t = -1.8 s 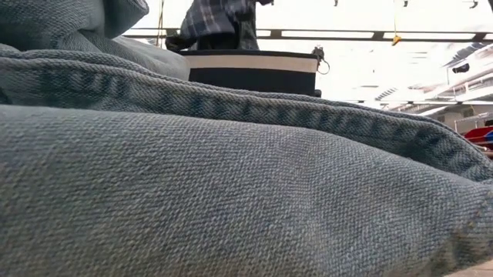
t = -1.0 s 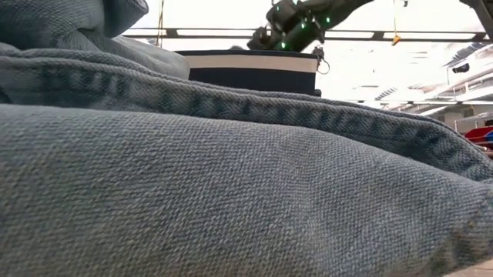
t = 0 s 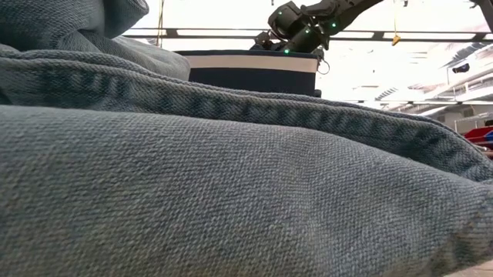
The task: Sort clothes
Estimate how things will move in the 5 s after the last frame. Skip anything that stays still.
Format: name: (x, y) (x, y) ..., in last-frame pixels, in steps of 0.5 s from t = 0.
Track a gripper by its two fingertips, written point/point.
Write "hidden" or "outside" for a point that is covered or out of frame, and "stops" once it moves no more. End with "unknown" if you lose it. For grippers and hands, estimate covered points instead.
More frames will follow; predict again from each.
light blue jeans: (220, 165) (220, 165) (220, 165) (220, 165) (220, 165) (220, 165) (220, 166) (220, 166) (220, 167) (222, 167) (199, 144)
robot's left gripper: (137, 75)/(136, 69) (134, 61)/(132, 52) (146, 43)/(146, 34) (146, 13)/(145, 1) (113, 16)/(108, 1) (82, 17)/outside (98, 28)/(92, 6) (84, 57)/(74, 39) (69, 72)/(53, 55) (75, 73)/(74, 72) outside
robot's right gripper: (243, 91)/(249, 96) (254, 66)/(259, 72) (297, 29)/(300, 38) (354, 30)/(353, 43) (377, 42)/(374, 58) (366, 43)/(363, 58) (365, 41)/(362, 57) (365, 41)/(362, 57) (363, 38)/(360, 54) stops

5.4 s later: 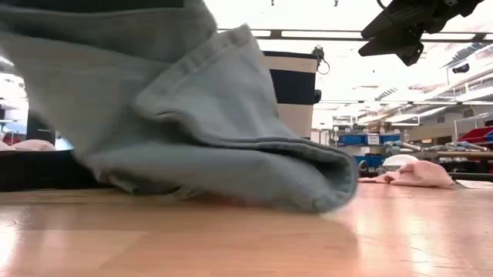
light blue jeans: (168, 112) (212, 86) (251, 100) (244, 94) (223, 86) (198, 90) (200, 101) (203, 111) (205, 117) stops
teal socks: hidden (312, 180) (312, 180) hidden (312, 180) (314, 180) (320, 181) (325, 181) (329, 182) stops
robot's left gripper: outside outside outside outside outside outside outside (217, 52)/(217, 52) (229, 93)/(233, 94) (241, 124)/(246, 124) (238, 77)/(243, 75)

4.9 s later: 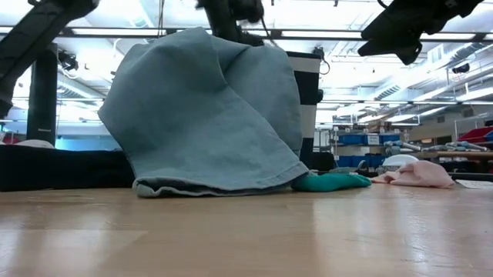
light blue jeans: (206, 116) (206, 116) (206, 116) (206, 116) (206, 116) (206, 116) (206, 116) (207, 116) (211, 114) (220, 107) (227, 104)
robot's left gripper: (239, 88)/(244, 87) (234, 23)/(238, 19) outside (162, 10)/(163, 2) (125, 43)/(125, 35) (104, 59)/(105, 51) (94, 120)/(96, 113) (103, 130)/(104, 123) (131, 121)/(134, 117) (182, 21)/(182, 21) outside
robot's right gripper: (363, 38)/(359, 53) (363, 38)/(360, 54) (363, 39)/(360, 54) (359, 58)/(356, 70) (341, 77)/(342, 86) (335, 81)/(337, 89) (335, 80)/(336, 88) (332, 75)/(334, 84) (331, 73)/(332, 82) (330, 71)/(331, 80) (330, 69)/(331, 79)

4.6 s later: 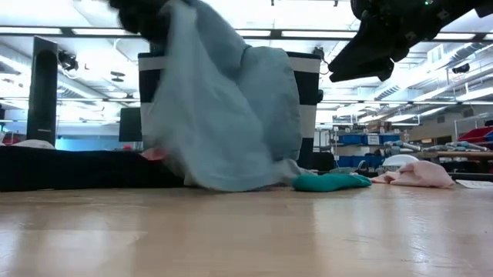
light blue jeans: (222, 106) (228, 103) (234, 101) (239, 99) (241, 103) (250, 102) stops
robot's left gripper: (193, 4)/(193, 3) outside outside (253, 11)/(253, 11) (254, 93)/(254, 93) (261, 119)/(261, 119) (258, 116)/(263, 113) (243, 61)/(248, 57) (225, 10)/(228, 2) outside (185, 46)/(188, 36)

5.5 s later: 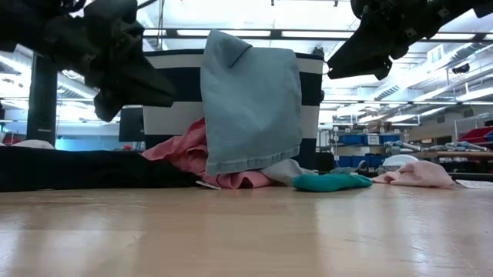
light blue jeans: (249, 102) (249, 102) (259, 95) (271, 85) (272, 46) (257, 53) (239, 73) hidden hidden hidden hidden
robot's left gripper: (175, 102)/(179, 92) (191, 110)/(195, 101) (215, 115)/(220, 107) (255, 68)/(255, 68) (275, 0)/(275, 0) (246, 14)/(246, 14) (238, 89)/(238, 89) (239, 126)/(241, 125) (234, 109)/(239, 107) (238, 76)/(242, 74) (218, 53)/(222, 50)

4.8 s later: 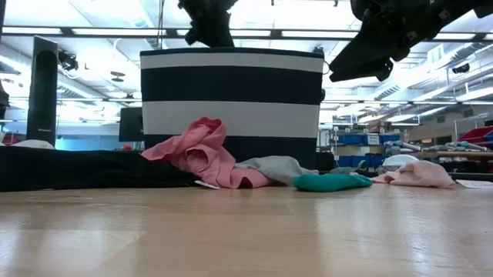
gray socks: (276, 169) (276, 169) (276, 169) (276, 169) (276, 169) (276, 169) (273, 172) (266, 162) (267, 107) (257, 46) (248, 9)
coral pink garment with tag: (205, 158) (205, 158) (205, 158) (205, 158) (205, 158) (205, 158) (203, 157) (198, 156) (186, 164) (182, 166) (182, 167)
teal socks: (330, 182) (330, 182) (330, 182) (330, 182) (330, 182) (330, 182) (330, 182) (324, 181) (315, 183) stops
robot's left gripper: (228, 55)/(233, 52) (207, 44)/(211, 40) (179, 16)/(179, 7) (146, 36)/(144, 28) (132, 42)/(127, 32) (132, 48)/(127, 38) stops
robot's right gripper: (331, 69)/(331, 79) (331, 70)/(332, 80) (337, 78)/(337, 88) (343, 84)/(344, 94) (345, 95)/(346, 105) (296, 145)/(303, 147) (272, 177)/(281, 178) (263, 167)/(264, 167) (273, 66)/(273, 67) (276, 3)/(276, 4) outside

